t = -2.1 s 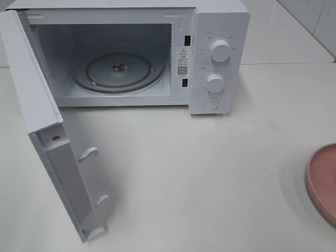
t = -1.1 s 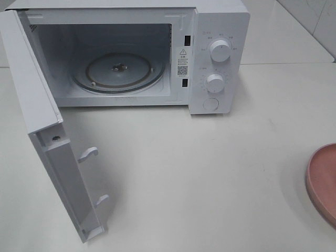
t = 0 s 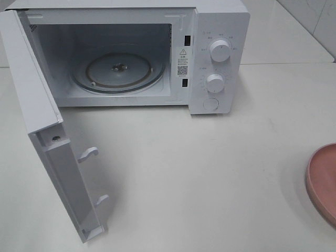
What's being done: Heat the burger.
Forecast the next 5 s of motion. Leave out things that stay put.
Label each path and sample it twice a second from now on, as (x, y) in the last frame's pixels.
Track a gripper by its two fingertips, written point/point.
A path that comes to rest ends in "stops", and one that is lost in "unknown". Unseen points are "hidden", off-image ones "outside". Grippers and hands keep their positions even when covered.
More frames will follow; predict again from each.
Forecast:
white microwave door: (49, 125) (49, 125) (49, 125) (49, 125) (49, 125) (49, 125) (49, 125) (64, 116) (78, 107) (94, 92) (103, 79)
black robot gripper: outside outside outside outside outside outside outside outside (53, 85)/(50, 114) (68, 76)/(67, 103) (104, 69)/(113, 91)

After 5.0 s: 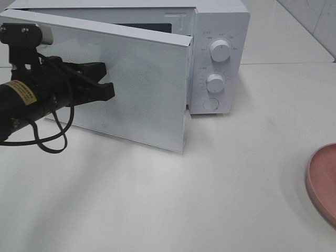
white microwave door: (103, 79) (106, 69) (106, 65) stops
black robot gripper: (104, 69)/(113, 91) (131, 55)/(144, 72) (144, 53)/(160, 69) (156, 51)/(173, 68) (151, 64)/(167, 80) (153, 100)/(161, 116) outside outside outside outside outside

